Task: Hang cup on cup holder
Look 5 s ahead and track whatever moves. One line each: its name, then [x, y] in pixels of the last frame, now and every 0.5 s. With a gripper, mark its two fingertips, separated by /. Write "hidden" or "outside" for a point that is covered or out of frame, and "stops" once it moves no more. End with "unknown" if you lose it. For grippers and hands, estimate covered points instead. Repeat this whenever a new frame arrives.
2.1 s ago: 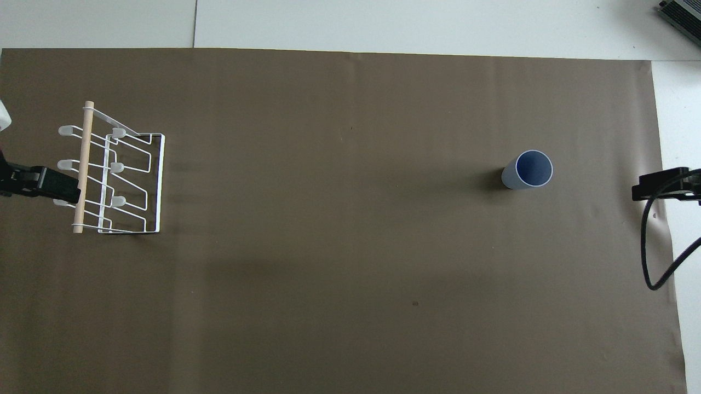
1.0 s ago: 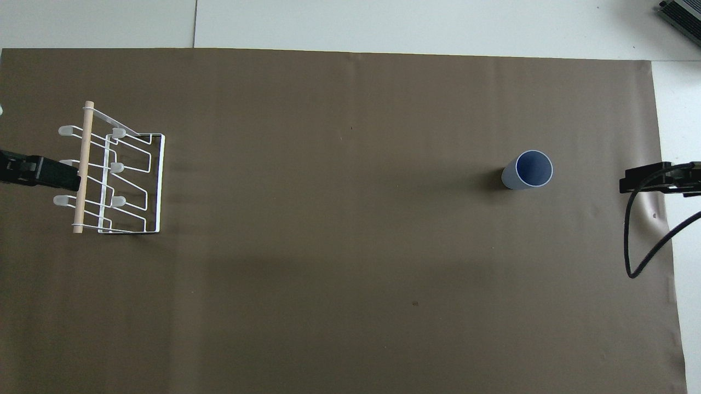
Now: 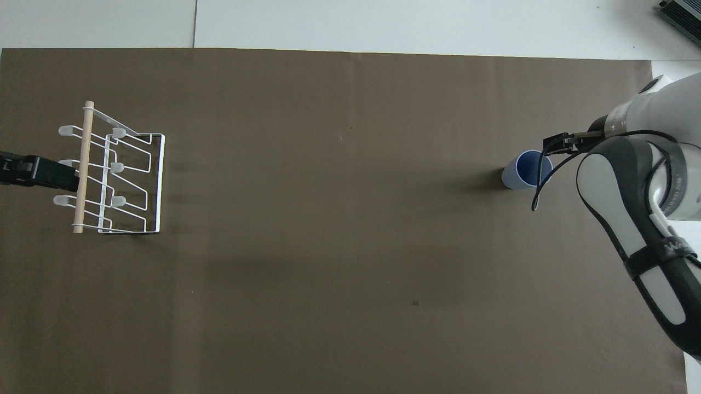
blue cup: [528, 170] [528, 170] [528, 170] [525, 164] [529, 147] [515, 112] [485, 85] [446, 87] [428, 91] [393, 111] [375, 119]
robot's left gripper: [68, 179]/[5, 173] [73, 181]/[10, 175] [76, 180]/[14, 173] [79, 179]/[17, 173] [78, 181]/[17, 175] [68, 186]/[6, 181] [87, 185]/[29, 183] [131, 150]/[82, 175] [195, 108]/[166, 164] [252, 80]/[248, 147] [289, 75]/[299, 143]
robot's right gripper: [590, 150]/[547, 151] [577, 156]/[536, 162] [562, 158]/[537, 162] [544, 161]/[541, 161] [549, 145]/[547, 145] [539, 113]/[537, 113] [509, 92]/[508, 91] [469, 96]/[469, 94] [445, 107]/[445, 105] [407, 130]/[407, 129] [392, 137]/[392, 136]

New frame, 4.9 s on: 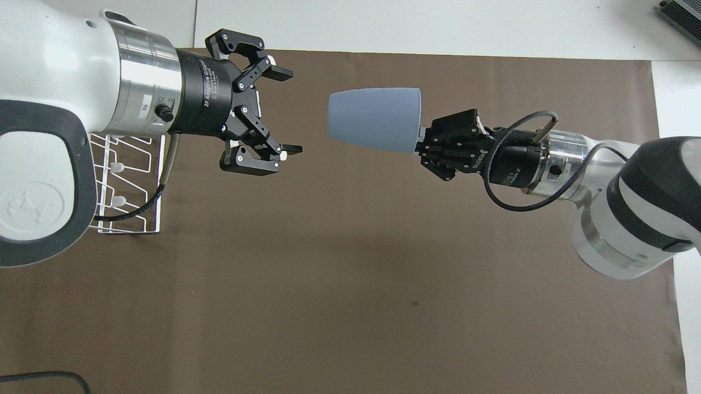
blue cup: [377, 118] [366, 120] [367, 120] [368, 119] [370, 119] [371, 118] [373, 116] [370, 114] [351, 117] [306, 131] [215, 144]
robot's left gripper: [284, 75]/[293, 142] [318, 72]/[332, 141] [335, 80]/[348, 144] [337, 83]/[349, 145] [341, 88]/[351, 143] [342, 91]/[351, 142] [342, 90]/[350, 141] [340, 88]/[348, 139] [318, 88]/[324, 138] [277, 100]/[276, 147] [193, 114]/[185, 155]
robot's right gripper: [393, 137]/[393, 135] [384, 139]/[385, 137] [385, 139]/[385, 137] [386, 138]/[386, 136] [388, 136]/[388, 134] [389, 136]/[389, 134] [389, 136]/[390, 133] [388, 145]/[392, 126] [406, 157]/[411, 123] [466, 169]/[454, 144] [535, 171]/[499, 166]

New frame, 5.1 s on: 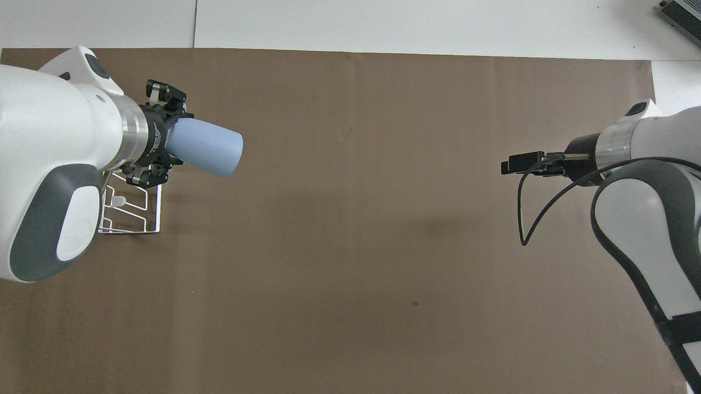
blue cup: [205, 146] [118, 132] [104, 134] [103, 130] [112, 123] [118, 127] [125, 134] [127, 135] [129, 137] [133, 143] [139, 142]
robot's left gripper: [185, 113]/[176, 155] [91, 100]/[82, 140] [78, 102]/[63, 137] [79, 99]/[62, 133] [88, 90]/[71, 123] [96, 95]/[77, 126] [105, 104]/[84, 133] [107, 105]/[86, 133] [108, 105]/[86, 133] [110, 102]/[83, 136] [110, 101]/[80, 138]
robot's right gripper: [540, 171]/[503, 168] [599, 164]/[551, 165] [673, 179]/[617, 169] [693, 193]/[636, 182] [699, 193]/[637, 185] [697, 196]/[635, 188] [692, 199]/[631, 191] [668, 202]/[610, 195] [672, 198]/[610, 193] stops

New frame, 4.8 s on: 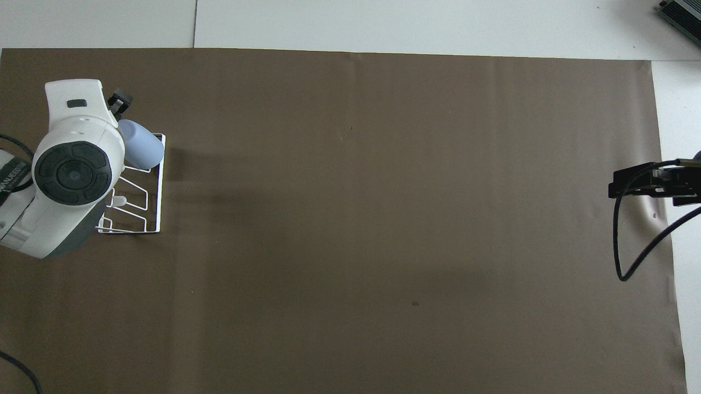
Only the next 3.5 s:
robot's left gripper: [111, 101]/[81, 137] [109, 104]/[80, 142] [105, 104]/[73, 143] [105, 120]/[57, 147] [85, 138]/[29, 151] [52, 184]/outside [48, 195]/outside [48, 192]/outside

